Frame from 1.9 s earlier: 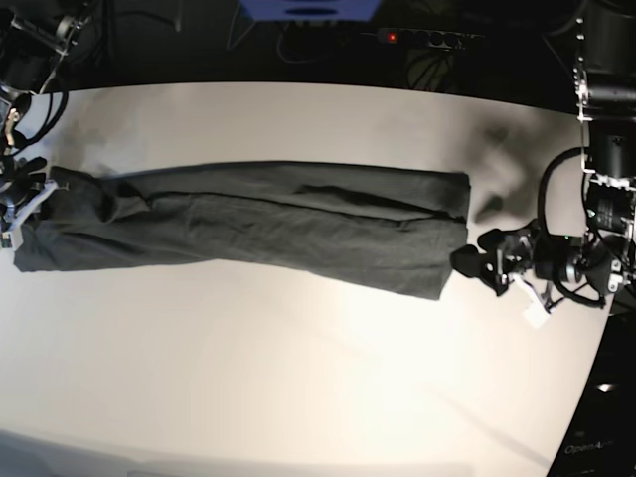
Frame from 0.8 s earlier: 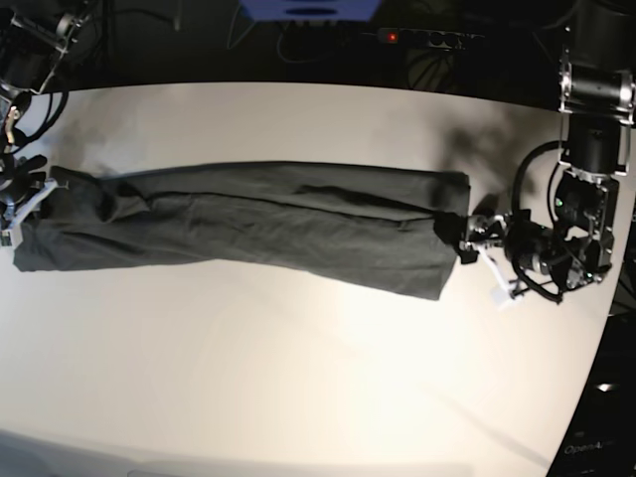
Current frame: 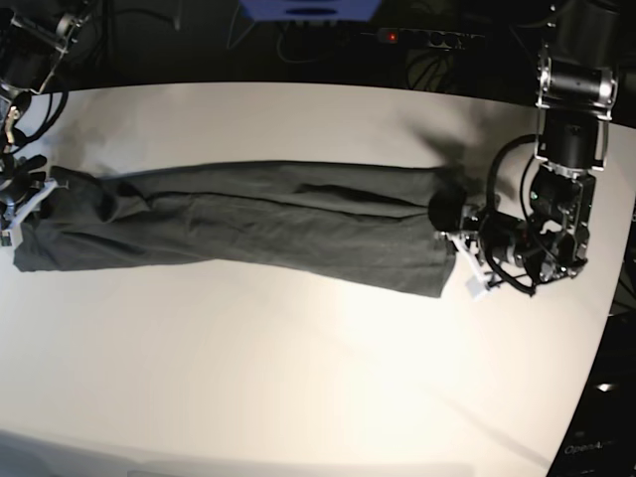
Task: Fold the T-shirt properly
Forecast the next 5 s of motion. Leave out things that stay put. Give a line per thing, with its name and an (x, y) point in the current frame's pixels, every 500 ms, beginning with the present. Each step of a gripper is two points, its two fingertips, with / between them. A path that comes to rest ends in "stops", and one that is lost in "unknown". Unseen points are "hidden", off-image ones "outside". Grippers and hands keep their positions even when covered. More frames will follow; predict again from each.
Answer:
dark grey T-shirt: (254, 222) (242, 225) (213, 222) (202, 221) (196, 219) (194, 219) stops
robot's left gripper: (437, 215)/(434, 215) (420, 258)/(417, 258) (364, 255)/(361, 254) (356, 231)/(353, 230) (302, 239)/(298, 239) (304, 235)/(299, 234) (307, 246)/(303, 243) (298, 225)/(295, 221) (297, 240)/(295, 236) (258, 223)/(256, 219) (331, 227)/(327, 224)
robot's right gripper: (48, 208)/(42, 208) (48, 208)/(42, 208) (49, 208)/(42, 208) (49, 208)/(42, 208) (49, 208)/(42, 208) (49, 206)/(43, 206) (49, 205)/(43, 206) (50, 200)/(44, 201) (52, 197)/(46, 198) stops

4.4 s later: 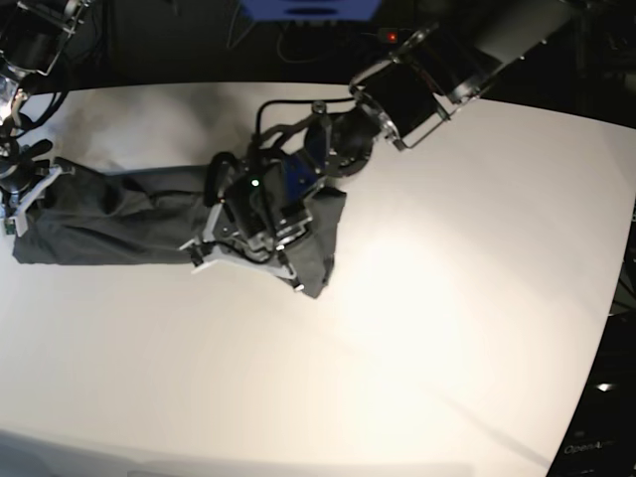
robot's left gripper: (262, 233)/(260, 229) (311, 220)/(307, 217) (350, 230)/(345, 227) (285, 197)/(282, 194) (286, 208)/(283, 204) (268, 218)/(264, 216) (273, 204)/(269, 203) (258, 195)/(253, 196) (235, 216)/(230, 218) (250, 215)/(246, 217) (254, 220)/(250, 222)
robot's right gripper: (52, 197)/(46, 198) (55, 197)/(48, 198) (56, 197)/(50, 197) (59, 198)/(52, 199) (63, 190)/(56, 191) stops

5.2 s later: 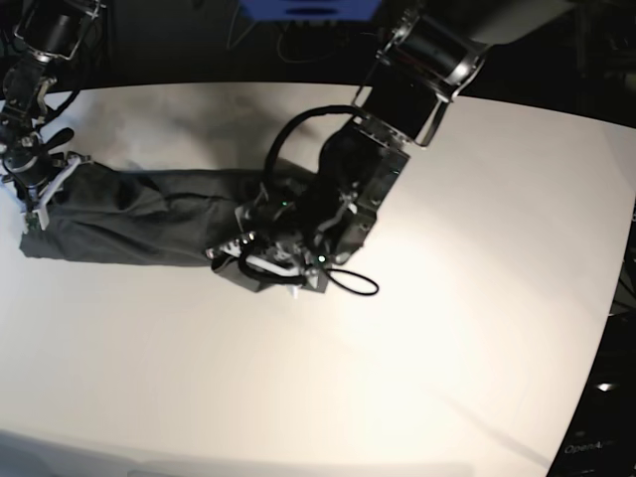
dark grey T-shirt: (190, 221) (191, 225) (193, 224) (195, 224) (196, 225) (197, 225) (198, 227) (200, 227) (201, 222) (205, 220) (209, 219)
robot's left gripper: (248, 220)/(244, 221) (224, 233)/(197, 244) (244, 223)/(209, 238) (309, 258)/(307, 260) (288, 250)/(285, 251) (307, 230)/(305, 231) (316, 229)/(314, 229) (317, 222)/(315, 223) (325, 216)/(324, 217) (334, 211)/(333, 211) (345, 205)/(344, 206)
robot's right gripper: (68, 191)/(62, 193) (69, 192)/(63, 194) (69, 193)/(63, 195) (69, 193)/(63, 194) (72, 195)/(65, 196) (73, 195)/(66, 197) (71, 198)/(64, 199) (76, 190)/(69, 193) (58, 210)/(51, 213) (8, 216)/(1, 216) (40, 209)/(18, 208)

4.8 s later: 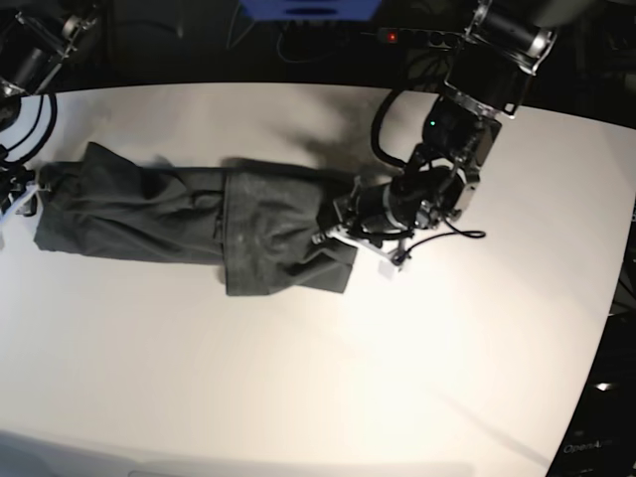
dark grey T-shirt: (209, 220) (210, 219) (211, 219) (212, 219) (216, 217) (223, 214) (225, 214) (227, 214) (228, 215) (232, 215) (242, 214)
robot's left gripper: (343, 206)/(342, 207) (346, 204)/(345, 204) (346, 204)/(345, 204) (347, 203)/(346, 204) (348, 202)/(346, 202) (365, 198)/(364, 199) stops
robot's right gripper: (33, 210)/(11, 210) (55, 211)/(24, 212) (54, 213)/(7, 214) (68, 220)/(21, 220) (66, 214)/(23, 210) (60, 219)/(17, 215) (75, 217)/(30, 216) (74, 223)/(33, 214) (83, 223)/(42, 213) (86, 224)/(71, 220) (106, 221)/(104, 222)

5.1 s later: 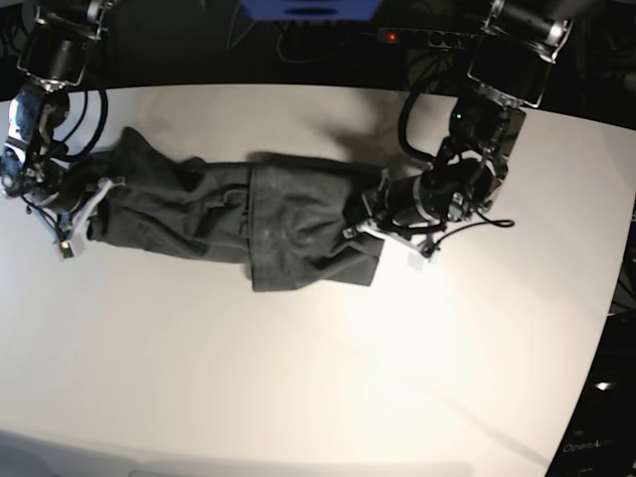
dark grey T-shirt: (244, 214) (247, 215) (250, 217) (251, 222) (253, 228) (254, 234) (261, 236) (270, 236) (278, 236) (284, 236) (289, 236)
robot's left gripper: (369, 200)/(368, 200) (369, 199)/(368, 200) (370, 199)/(369, 200) (369, 200)/(368, 200) (365, 202)/(364, 203) (365, 206)/(364, 207) (356, 214)/(355, 215) (355, 216)/(353, 217) (350, 225)/(348, 225) stops
robot's right gripper: (110, 214)/(107, 214) (125, 224)/(122, 225) (154, 243)/(152, 245) (142, 262)/(139, 265) (146, 263)/(144, 266) (203, 292)/(202, 296) (234, 309)/(232, 313) (269, 302)/(267, 306) (332, 298)/(330, 301) (352, 284)/(350, 288) (361, 284)/(359, 288)

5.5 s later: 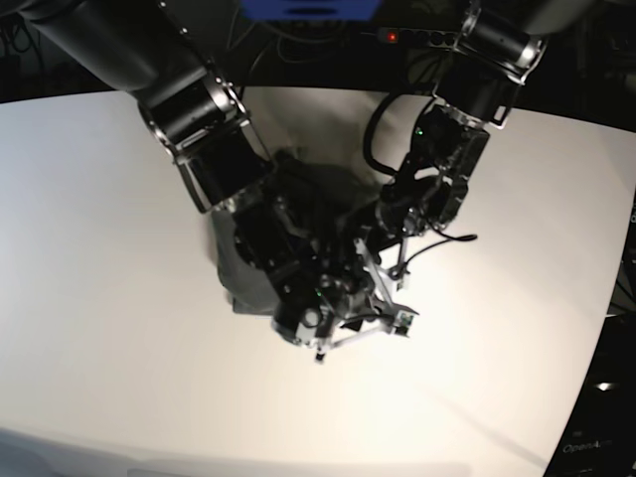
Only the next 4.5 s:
dark grey T-shirt: (292, 234) (297, 231) (300, 232) (303, 231) (307, 231) (317, 229) (325, 227) (334, 227) (344, 230) (347, 231)
robot's left gripper: (350, 222)/(349, 223) (353, 220)/(352, 220) (356, 217)/(355, 218) (358, 218)/(357, 218) (369, 215)/(368, 215) (382, 217)/(381, 218) (397, 218)/(395, 218) (402, 223)/(401, 223) (406, 231)/(405, 231) (407, 231)/(406, 232)
robot's right gripper: (363, 286)/(362, 290) (353, 293)/(351, 296) (326, 298)/(325, 302) (343, 281)/(332, 303) (348, 280)/(335, 306) (350, 275)/(334, 309) (349, 270)/(331, 308) (359, 269)/(341, 307) (360, 298)/(340, 341) (279, 307)/(277, 312)

